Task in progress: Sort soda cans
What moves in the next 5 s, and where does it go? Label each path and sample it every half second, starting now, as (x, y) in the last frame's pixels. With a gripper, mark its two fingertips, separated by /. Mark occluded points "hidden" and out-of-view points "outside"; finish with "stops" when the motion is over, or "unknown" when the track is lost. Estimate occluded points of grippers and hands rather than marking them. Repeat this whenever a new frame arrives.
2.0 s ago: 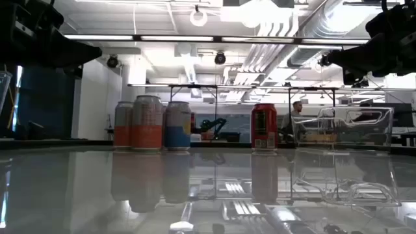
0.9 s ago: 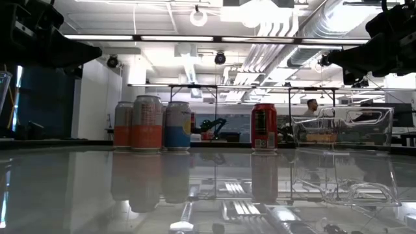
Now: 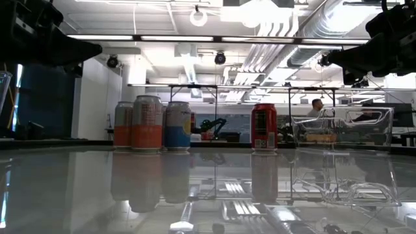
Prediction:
orange and white soda can: (147, 124) (147, 124) (147, 124) (147, 124) (147, 124) (147, 124) (147, 124) (148, 124) (148, 124) (145, 118) (141, 110)
robot's left gripper: (101, 49)/(101, 49) (100, 7)/(100, 7) outside outside (153, 50)/(169, 40) (141, 85)/(163, 80) (131, 101)/(162, 98) (130, 115)/(159, 118) (136, 117)/(165, 118) (132, 121)/(159, 124) (129, 111)/(153, 113)
robot's right gripper: (329, 58)/(329, 58) (329, 55)/(329, 55) (335, 9)/(335, 9) (335, 5)/(335, 5) (337, 2)/(337, 2) outside outside stops

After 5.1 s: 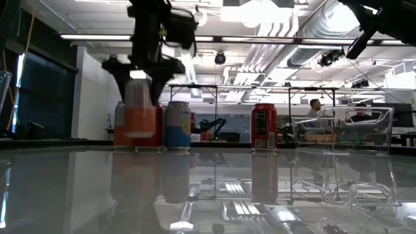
orange and white soda can: (140, 108) (149, 36) hidden hidden hidden hidden hidden hidden hidden hidden hidden
robot's left gripper: (127, 105)/(151, 105) (132, 18)/outside outside outside outside outside outside outside (124, 27)/(144, 9) (139, 59)/(146, 56) (129, 93)/(127, 91)
robot's right gripper: outside outside (337, 2)/(337, 2) (337, 2)/(337, 2) (337, 2)/(337, 2) (334, 7)/(334, 7) (333, 8)/(333, 8) (332, 10)/(332, 10) (333, 9)/(333, 9) (334, 7)/(334, 7) (330, 14)/(330, 14)

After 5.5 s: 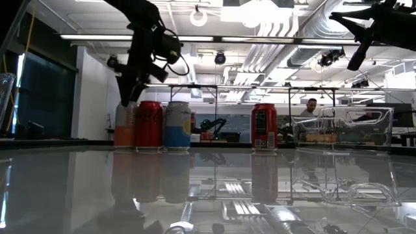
orange and white soda can: (126, 125) (126, 125) (126, 124) (116, 89) (80, 35) (51, 3) hidden hidden hidden hidden hidden
robot's left gripper: (133, 107)/(125, 108) (127, 116)/(121, 116) (126, 120)/(122, 121) (111, 91)/(109, 89) (97, 21)/(104, 1) outside outside outside outside outside outside
robot's right gripper: (330, 15)/(330, 15) (331, 14)/(331, 14) (332, 12)/(332, 12) (331, 13)/(331, 13) (324, 30)/(324, 30) (322, 36)/(322, 36) (322, 35)/(322, 35) stops

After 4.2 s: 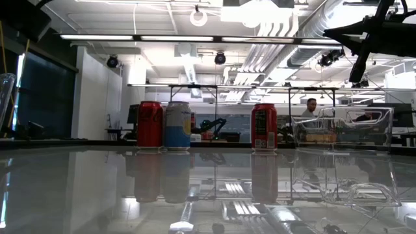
robot's left gripper: outside outside outside outside outside outside outside outside (113, 14)/outside (147, 74)/(159, 62) (146, 81)/(146, 77)
robot's right gripper: (323, 32)/(323, 32) (323, 32)/(323, 32) (323, 32)/(323, 32) (323, 33)/(323, 33) (323, 32)/(323, 32) (323, 32)/(323, 32) (323, 33)/(323, 33) (323, 33)/(323, 33) (331, 12)/(331, 12) outside outside

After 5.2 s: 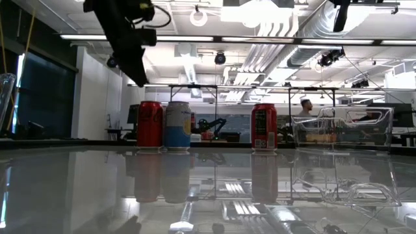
red Coca-Cola can: (150, 125) (150, 125) (151, 125) (162, 110) (188, 70) (236, 80) (266, 106) (269, 111) stops
robot's left gripper: (143, 88)/(146, 85) (148, 107)/(152, 107) (149, 119)/(152, 119) (145, 117)/(146, 115) (163, 66)/(163, 50) (241, 76)/(254, 55) (262, 103)/(274, 94) (263, 101)/(273, 95) (264, 76)/(282, 52) (185, 27)/(207, 6) (122, 30)/(138, 10)
robot's right gripper: outside outside outside outside outside outside outside outside outside outside outside/(268, 12)

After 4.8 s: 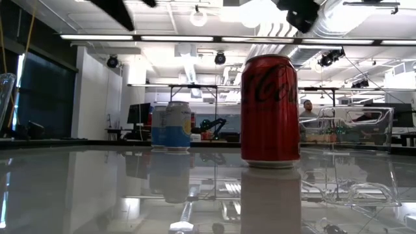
robot's left gripper: (135, 31)/(155, 11) (117, 29)/(125, 10) (122, 25)/(129, 8) (123, 24)/(130, 8) (123, 24)/(131, 8) (123, 24)/(131, 8) (123, 24)/(131, 8) (121, 26)/(127, 12) stops
robot's right gripper: outside/(277, 4) (273, 1)/(256, 36) (267, 43)/(260, 71) (261, 54)/(252, 78) (260, 53)/(252, 80) (258, 40)/(250, 72) (263, 45)/(250, 72) (260, 71)/(247, 93) (262, 79)/(249, 96) (264, 60)/(258, 77) outside

